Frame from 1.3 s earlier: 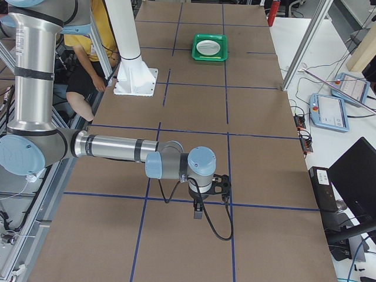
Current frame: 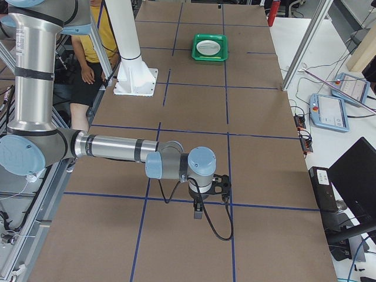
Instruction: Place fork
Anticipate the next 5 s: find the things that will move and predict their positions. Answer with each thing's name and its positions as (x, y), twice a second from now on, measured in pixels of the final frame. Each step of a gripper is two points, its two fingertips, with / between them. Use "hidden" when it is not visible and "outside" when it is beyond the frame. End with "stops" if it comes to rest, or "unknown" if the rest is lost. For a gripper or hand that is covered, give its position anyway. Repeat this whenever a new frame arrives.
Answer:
pale plastic fork: (206, 48) (206, 48) (206, 48) (206, 48) (206, 48) (205, 48) (205, 46) (206, 43) (207, 39) (209, 31) (212, 19)
right gripper: (219, 9)/(219, 7) (214, 31)/(214, 29) (211, 39)/(211, 37) (208, 45)/(208, 43) (205, 49)/(205, 47) (205, 49)/(205, 47) (205, 47)/(205, 46) (206, 43)/(206, 42) (207, 39)/(207, 38) (209, 32)/(209, 31) (212, 20)/(212, 19)

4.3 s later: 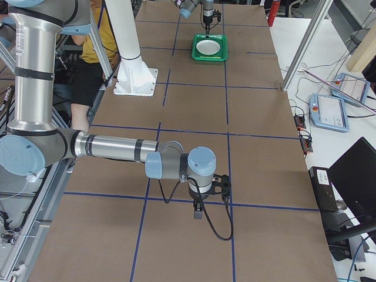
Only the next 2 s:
pale plastic fork: (207, 36) (211, 25) (214, 13) (216, 6) hidden
right gripper: (207, 37)/(207, 36) (211, 25)/(211, 24) (214, 13)/(214, 12) (216, 6)/(216, 5) outside

